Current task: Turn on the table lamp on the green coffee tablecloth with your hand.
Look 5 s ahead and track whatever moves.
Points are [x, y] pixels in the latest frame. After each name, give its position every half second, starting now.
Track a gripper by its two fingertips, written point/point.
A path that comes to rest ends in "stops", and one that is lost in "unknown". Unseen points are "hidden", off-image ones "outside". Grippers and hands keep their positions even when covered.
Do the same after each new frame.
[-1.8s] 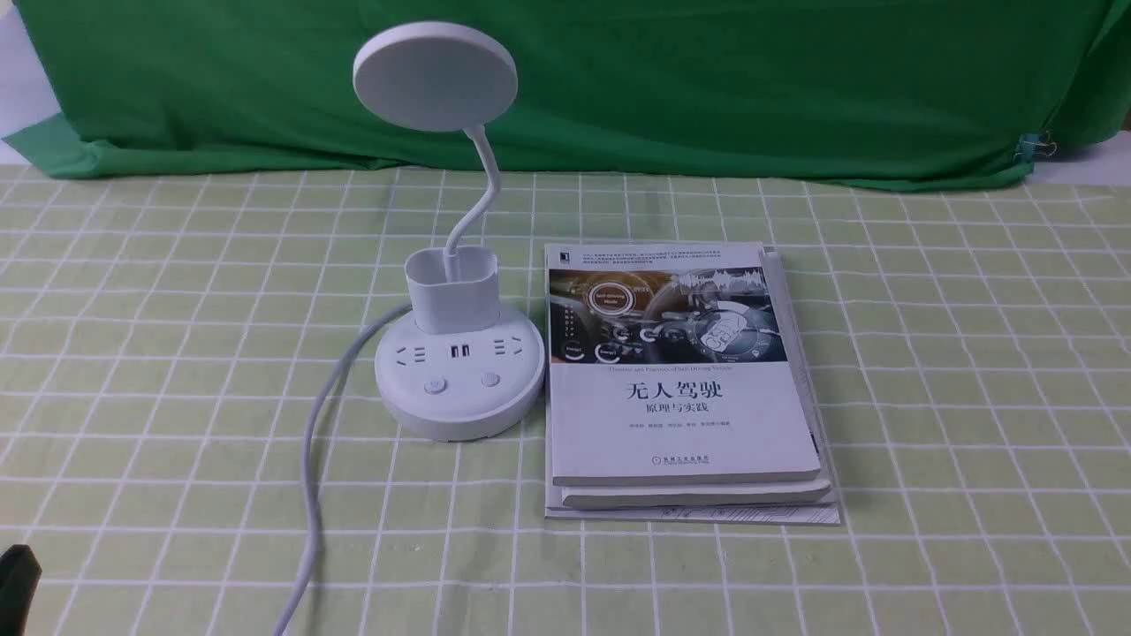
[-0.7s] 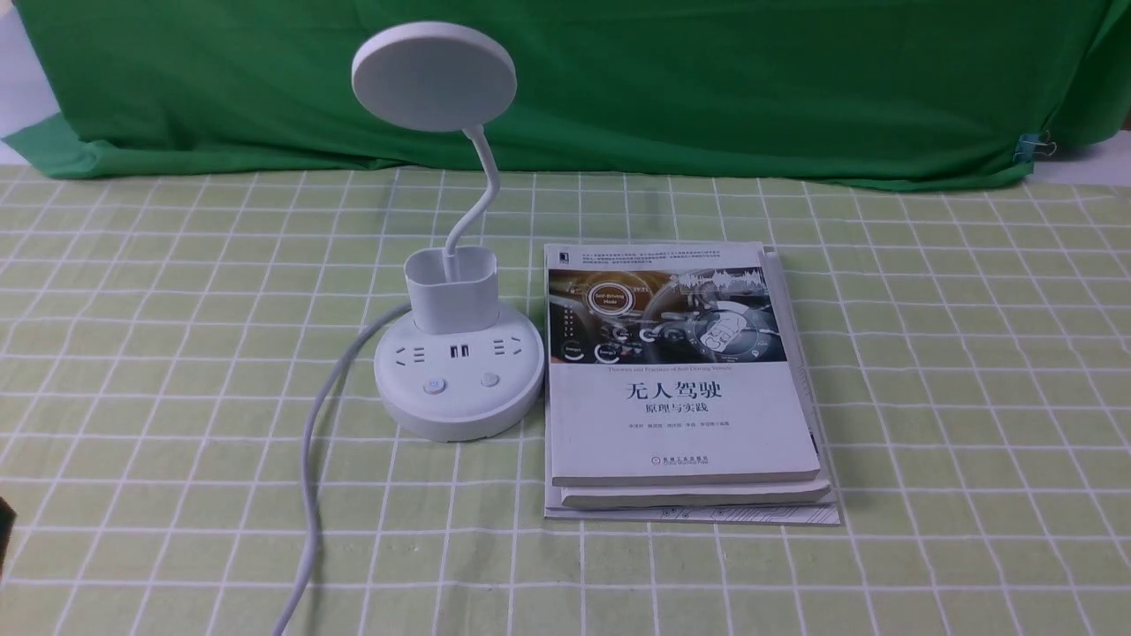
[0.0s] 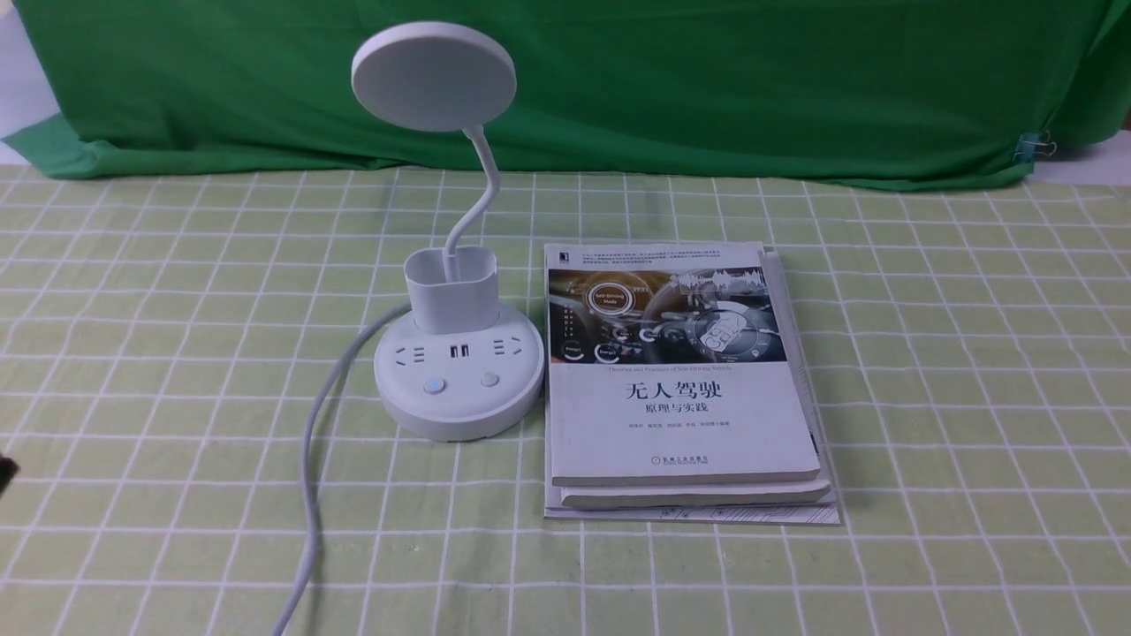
robot's left gripper: outside [54, 391]/[95, 377] [111, 422]/[148, 410] [166, 434]/[169, 434] [266, 432]/[268, 432] [358, 353]/[361, 354] [481, 376]/[483, 377] [477, 359]/[479, 360] [434, 358]/[436, 359] [473, 341]/[475, 342] [486, 365]/[489, 366]

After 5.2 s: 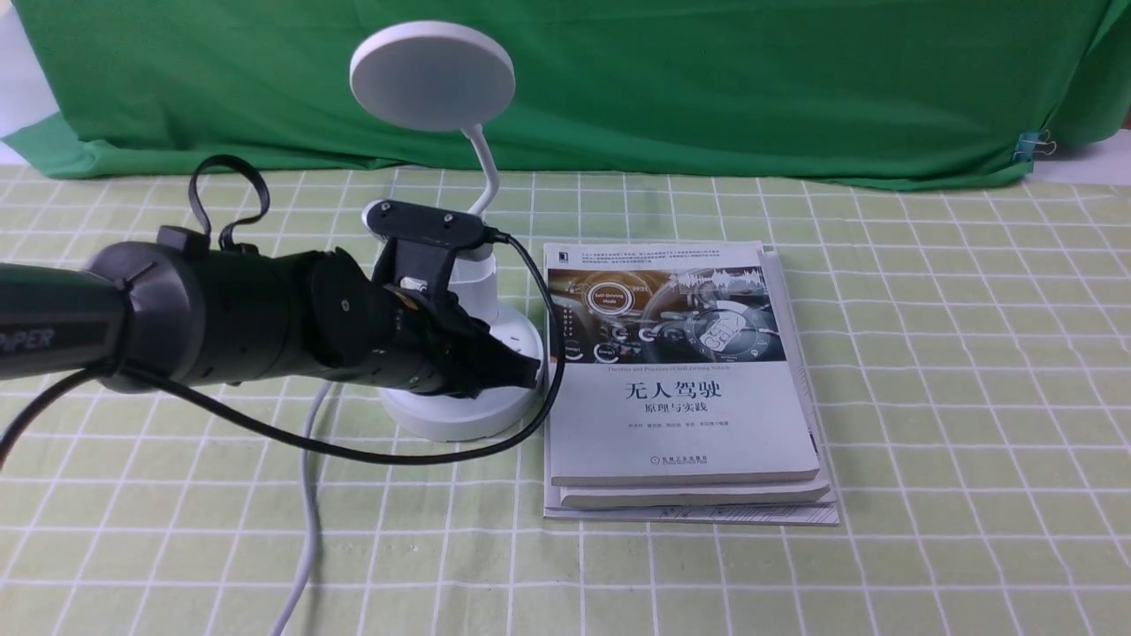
robot's left gripper: [488, 359]/[490, 360] [498, 361]/[500, 362] [499, 361]/[501, 361] [500, 346]/[502, 347] [494, 366]/[496, 367] [488, 374]/[490, 375] [486, 374]/[489, 375] [478, 346]/[480, 347] [299, 485]/[302, 486] [140, 529]/[144, 532] [147, 541]/[150, 543]

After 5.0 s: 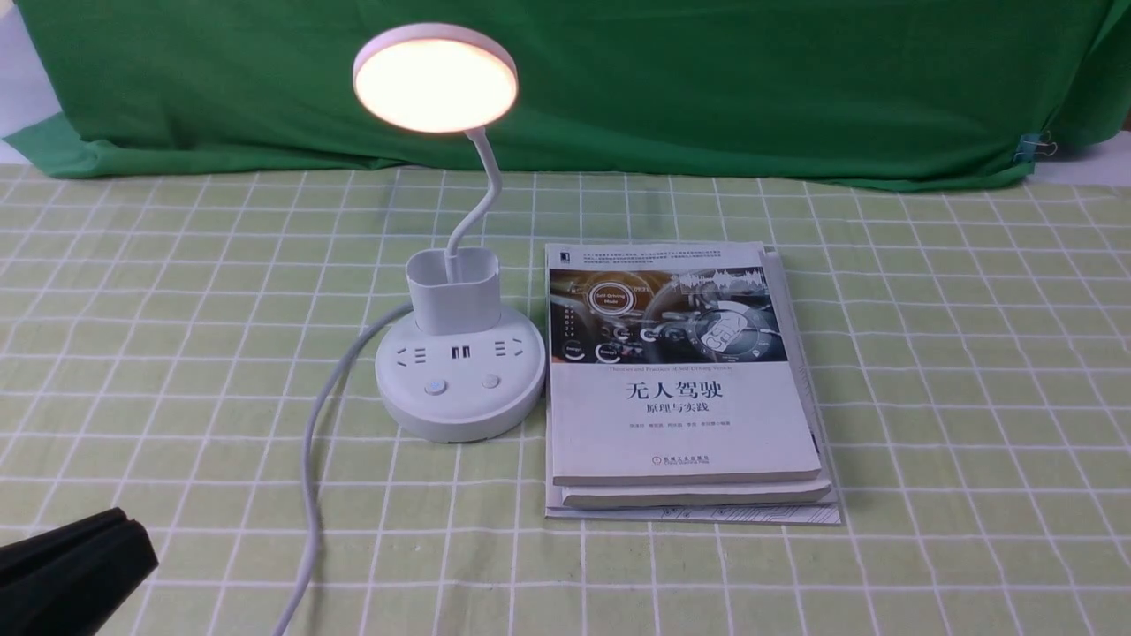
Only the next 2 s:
robot's left gripper: [147, 541]/[150, 543] [24, 477]/[29, 479] [22, 575]/[27, 576] outside unknown

